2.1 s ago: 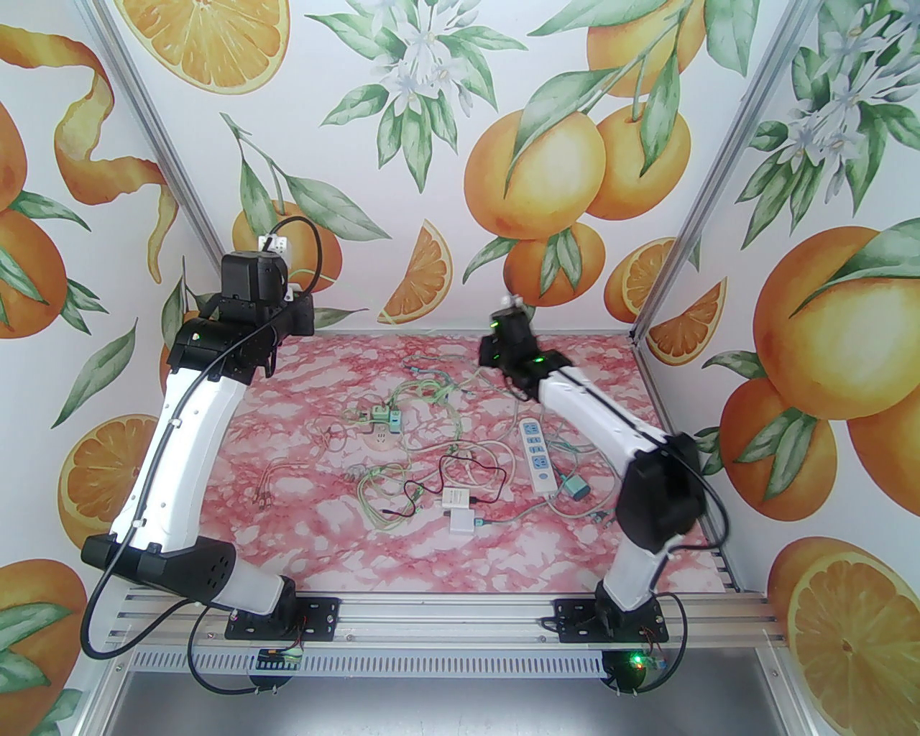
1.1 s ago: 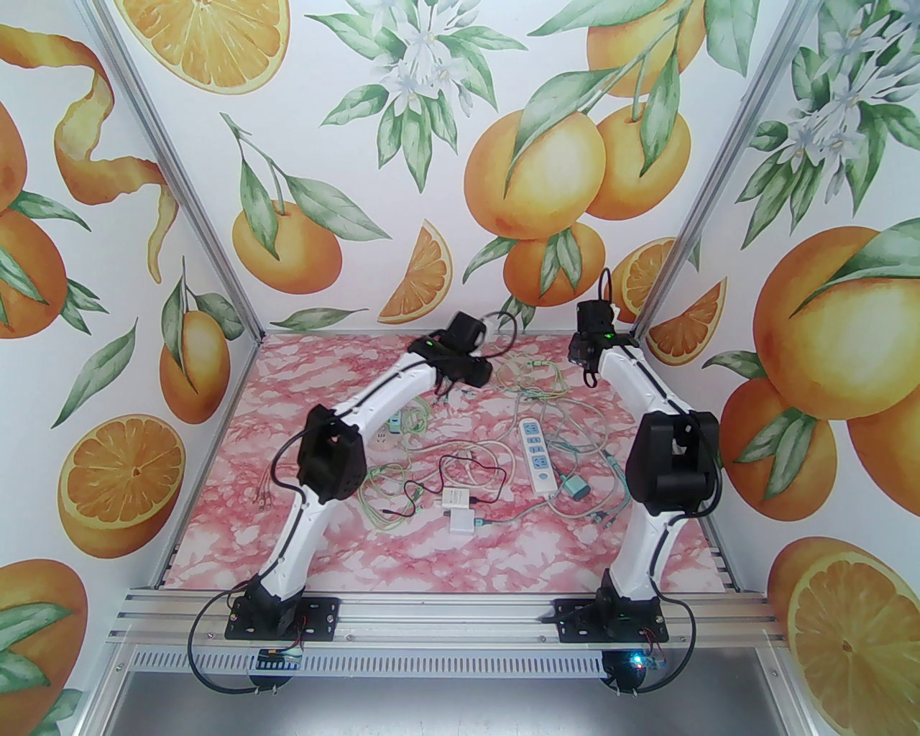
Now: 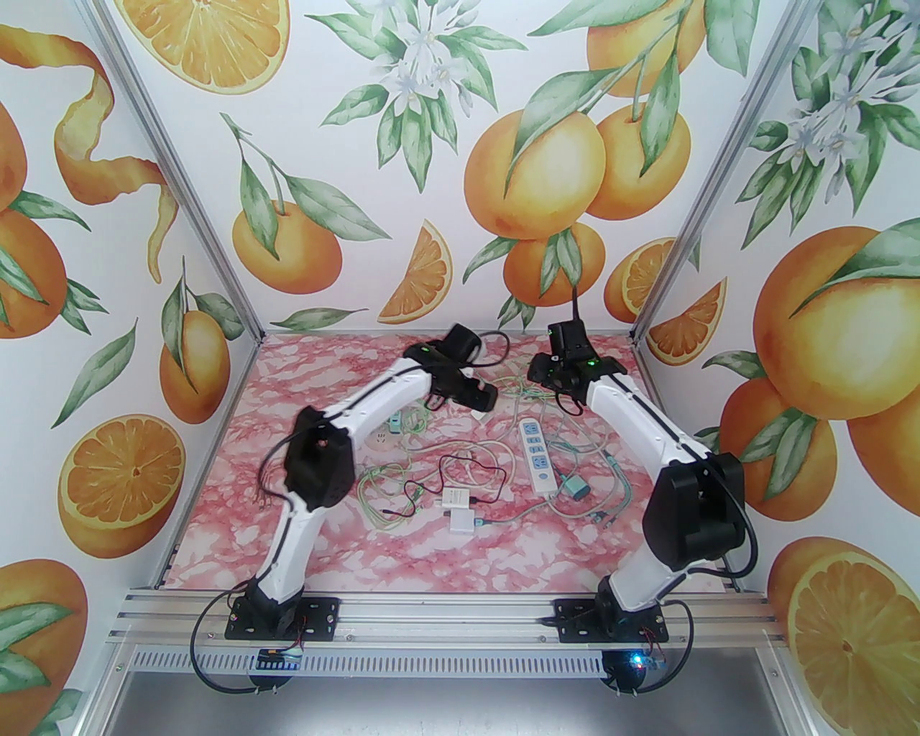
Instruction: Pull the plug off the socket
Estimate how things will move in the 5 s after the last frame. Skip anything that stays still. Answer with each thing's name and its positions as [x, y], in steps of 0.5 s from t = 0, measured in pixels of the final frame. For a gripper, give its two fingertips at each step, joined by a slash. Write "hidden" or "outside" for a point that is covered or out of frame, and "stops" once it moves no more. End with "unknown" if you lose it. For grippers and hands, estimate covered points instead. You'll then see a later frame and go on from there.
left gripper: [496, 391]/[490, 408] [402, 372]/[402, 391] [370, 406]/[370, 425] stops
right gripper: [529, 378]/[532, 362] [456, 394]/[456, 377] [409, 415]/[409, 398] [390, 421]/[390, 403] [390, 420]/[390, 403] [391, 422]/[391, 404] stops

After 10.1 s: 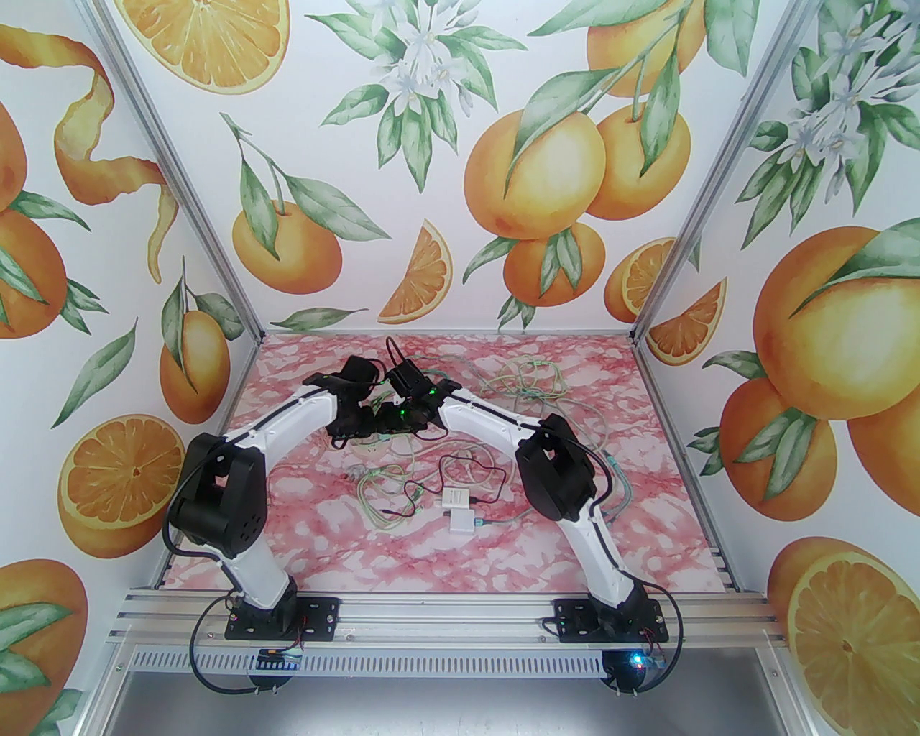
left gripper: [364, 417]/[365, 428] [360, 414]/[362, 426] [353, 419]/[356, 430] [335, 452]/[340, 463] [317, 485]/[323, 495] [308, 489]/[317, 502] [320, 453]/[331, 471] [349, 432]/[357, 449] [357, 429]/[363, 444] stops

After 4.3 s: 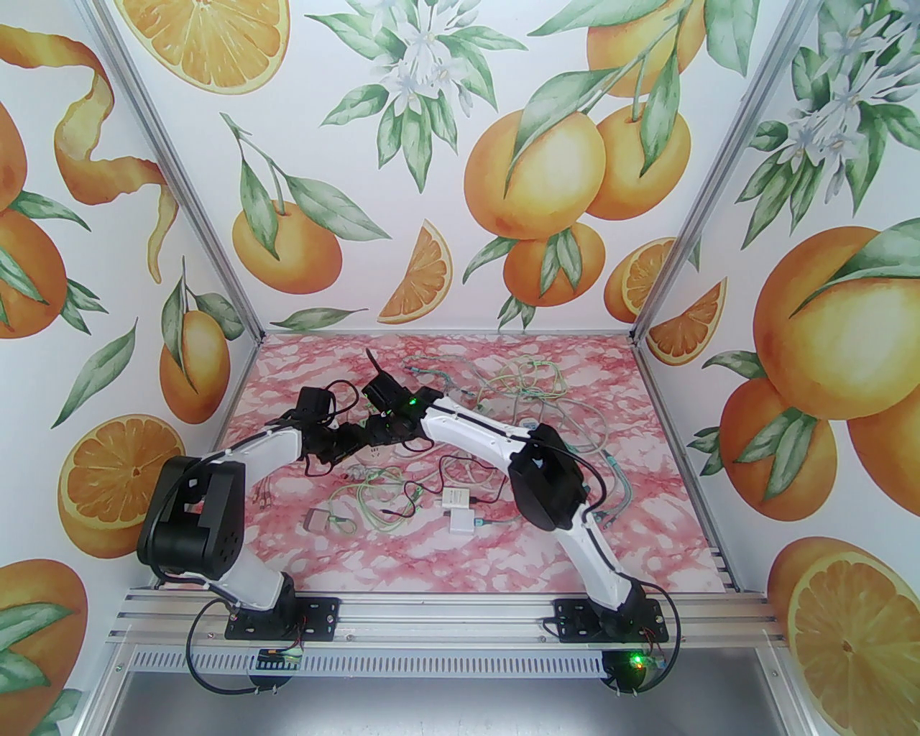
right gripper: [369, 441]/[368, 425] [371, 443]/[369, 427] [372, 445]/[369, 429] [377, 443]/[374, 428] [373, 445]/[371, 429] [374, 445]/[371, 429] [381, 441]/[378, 426] [375, 446]/[372, 430] [387, 438]/[384, 423] stops

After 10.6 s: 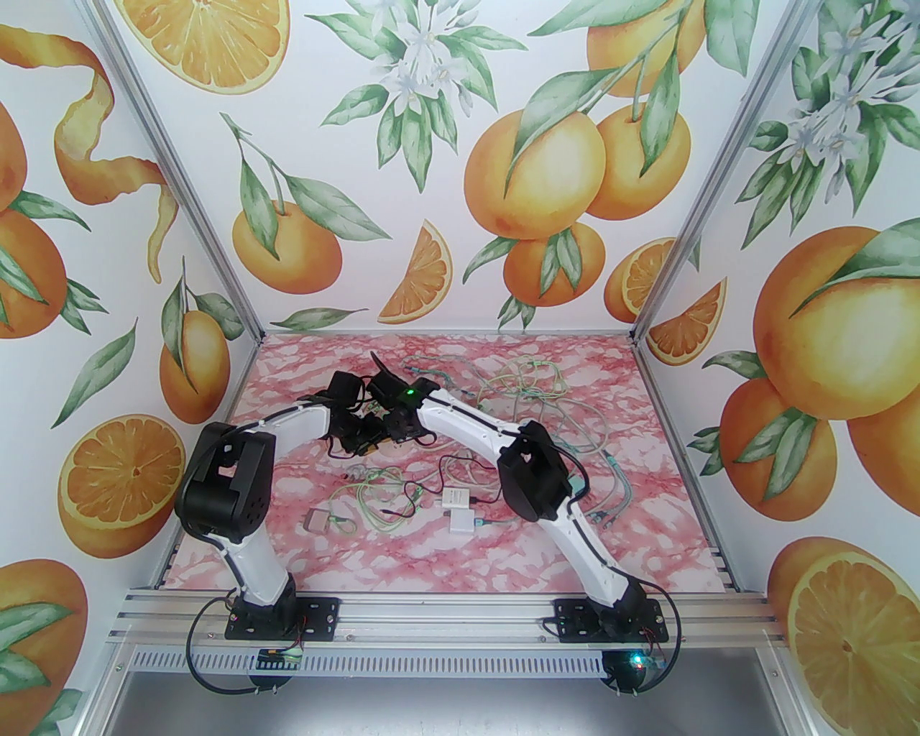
right gripper: [390, 438]/[387, 423] [400, 433]/[397, 417] [394, 436]/[391, 420] [399, 432]/[396, 417] stops

